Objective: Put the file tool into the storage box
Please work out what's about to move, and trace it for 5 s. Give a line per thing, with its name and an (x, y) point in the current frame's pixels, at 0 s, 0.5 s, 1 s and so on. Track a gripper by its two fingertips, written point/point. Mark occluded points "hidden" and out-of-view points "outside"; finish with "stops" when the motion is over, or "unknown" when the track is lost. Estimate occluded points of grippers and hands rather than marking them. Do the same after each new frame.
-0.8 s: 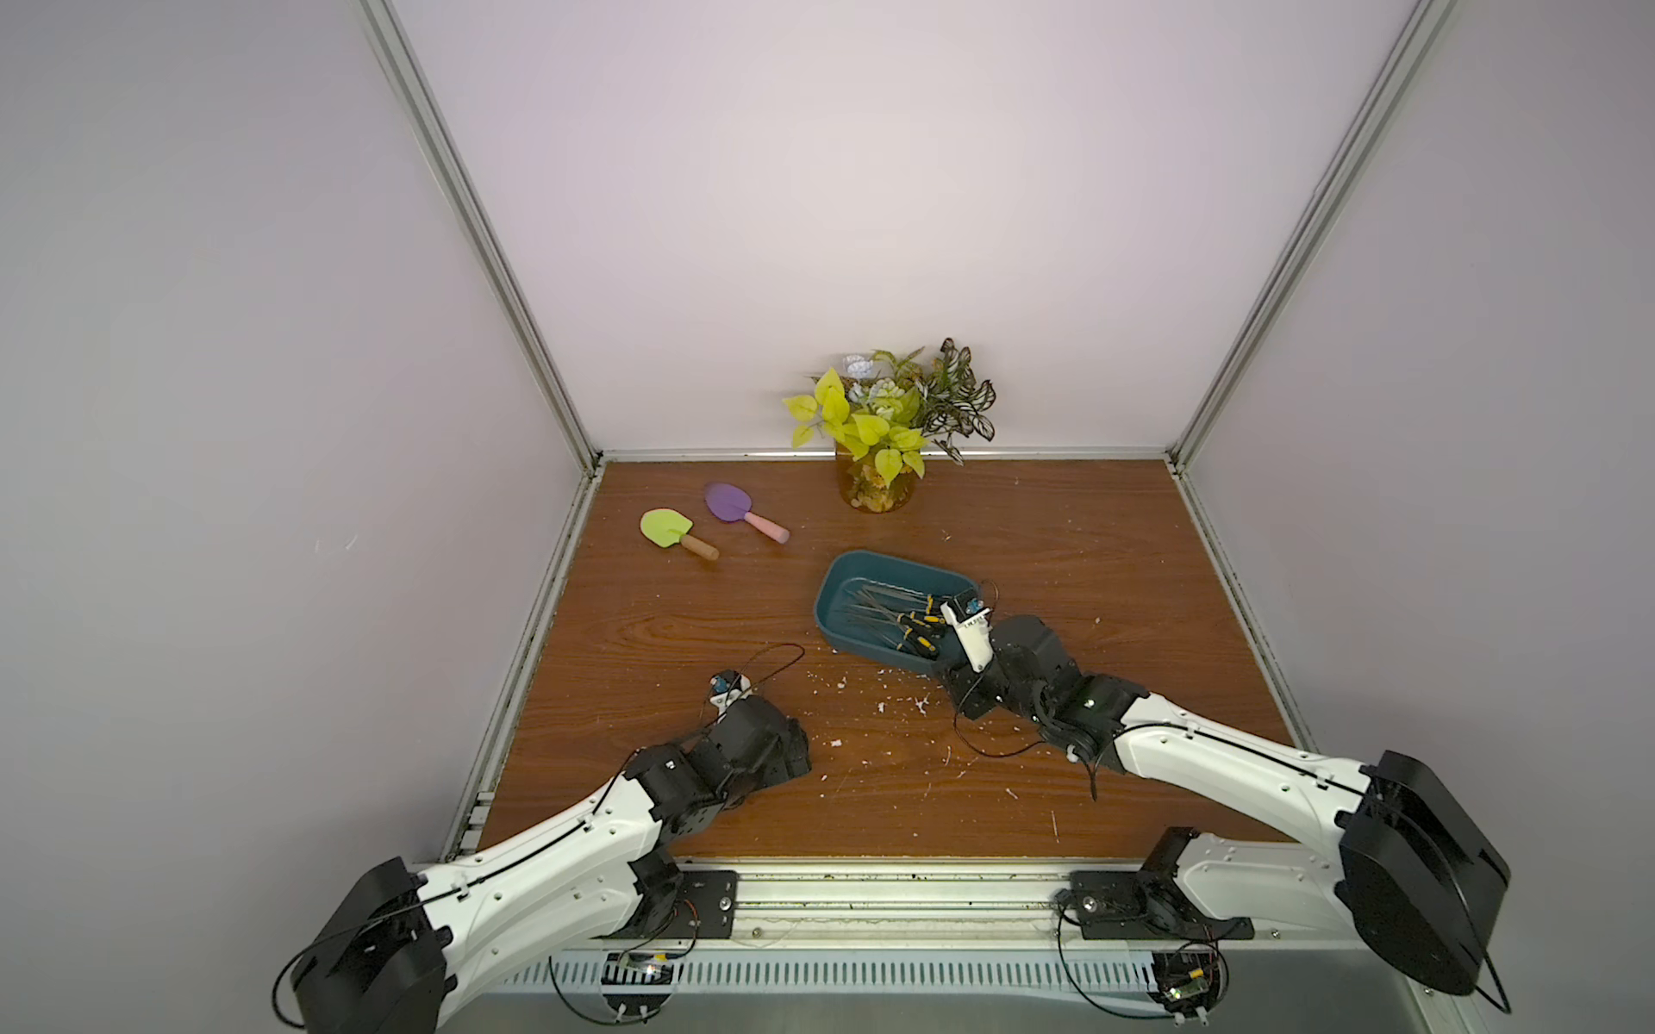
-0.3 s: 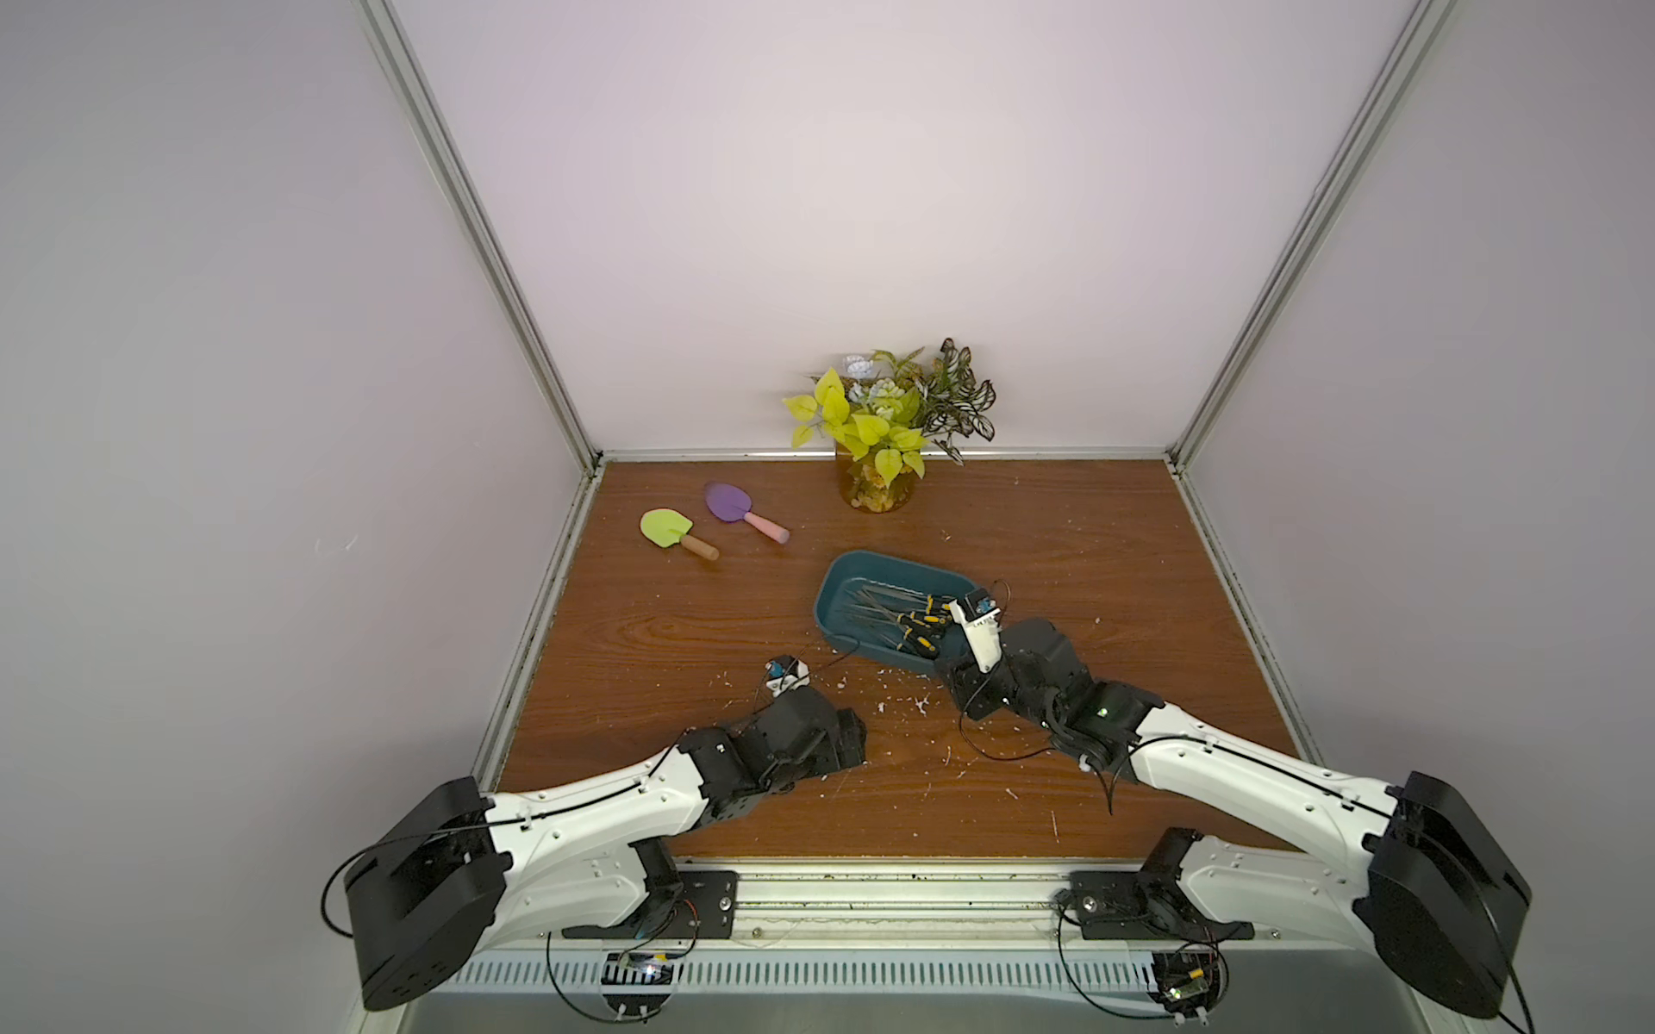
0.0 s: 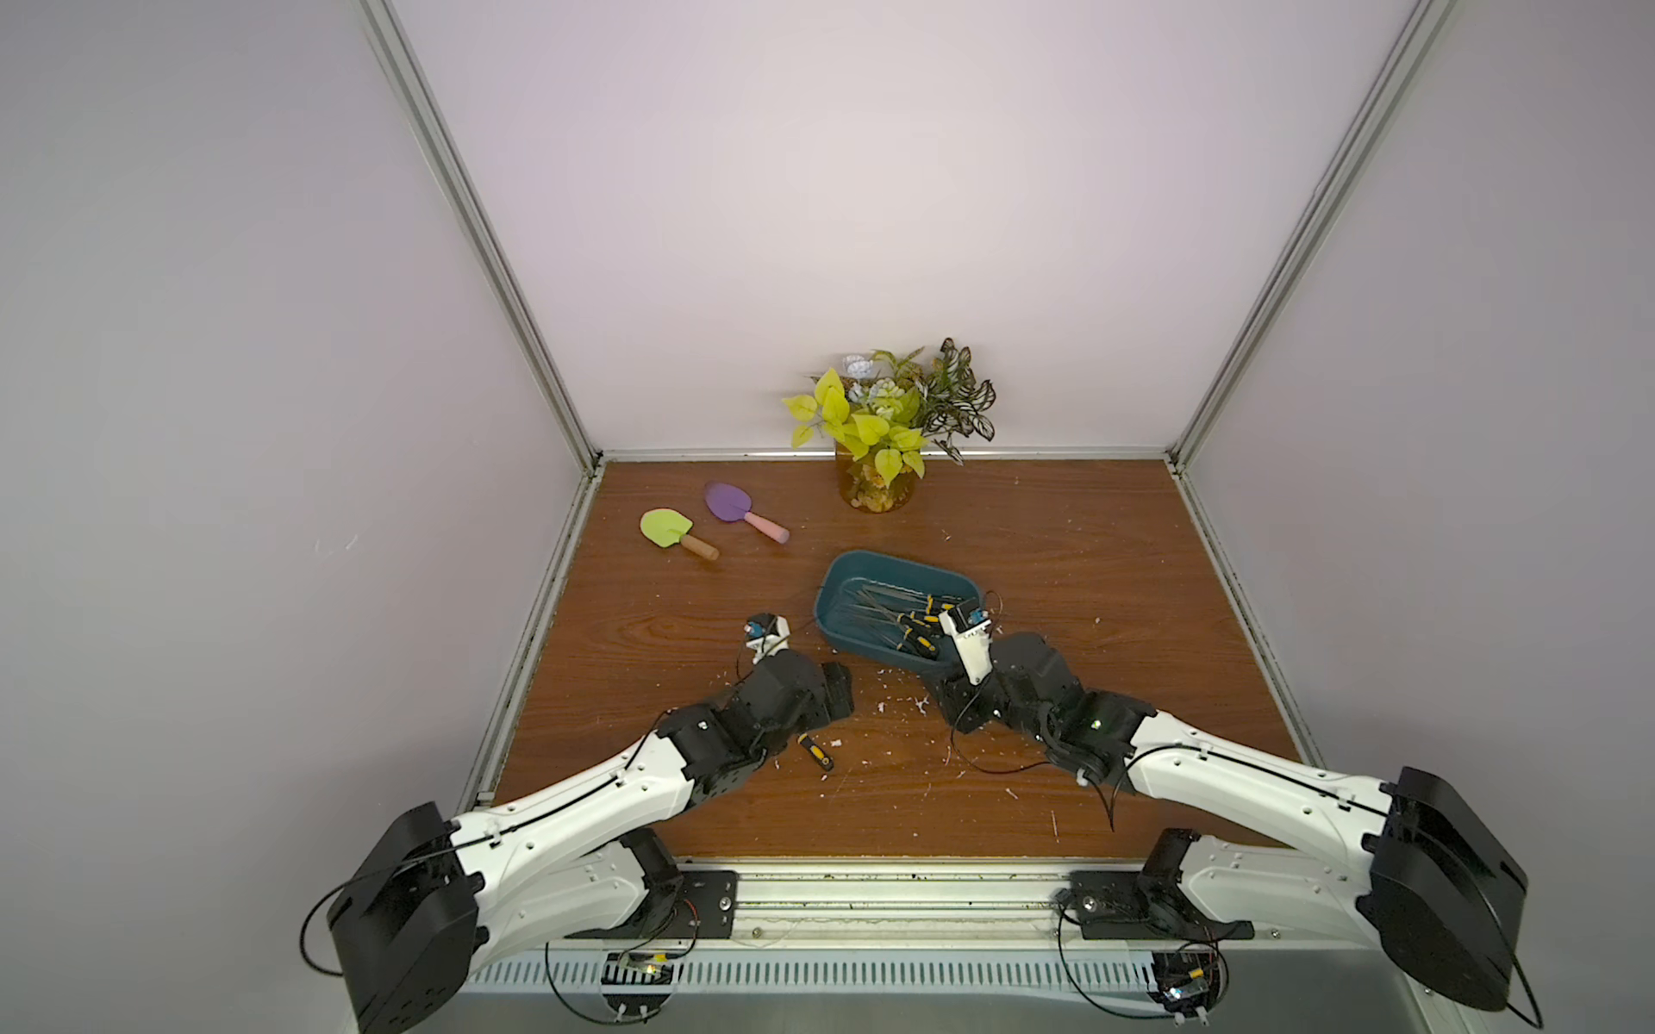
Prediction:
file with yellow-black handle: (799, 734) (799, 734) (799, 734) hidden (820, 636) (863, 627) (892, 620) stops
robot's left gripper: (794, 691)/(852, 675) (709, 643)/(763, 617) (703, 652)/(756, 625) (700, 649)/(753, 623) (694, 638)/(748, 611) (711, 637)/(765, 613) (717, 640)/(772, 617) (714, 625)/(770, 604) (685, 593)/(748, 579) (638, 600)/(704, 586) (641, 608)/(704, 598)
robot's right gripper: (921, 677)/(948, 663) (831, 743)/(855, 724) (796, 760)/(820, 739) (798, 759)/(807, 751) (814, 725)/(821, 718) (908, 636)/(914, 630) (918, 644)/(924, 637) (909, 638)/(938, 607) (1015, 595)/(1082, 586) (1087, 600)/(1155, 609) (1096, 597)/(1163, 609)

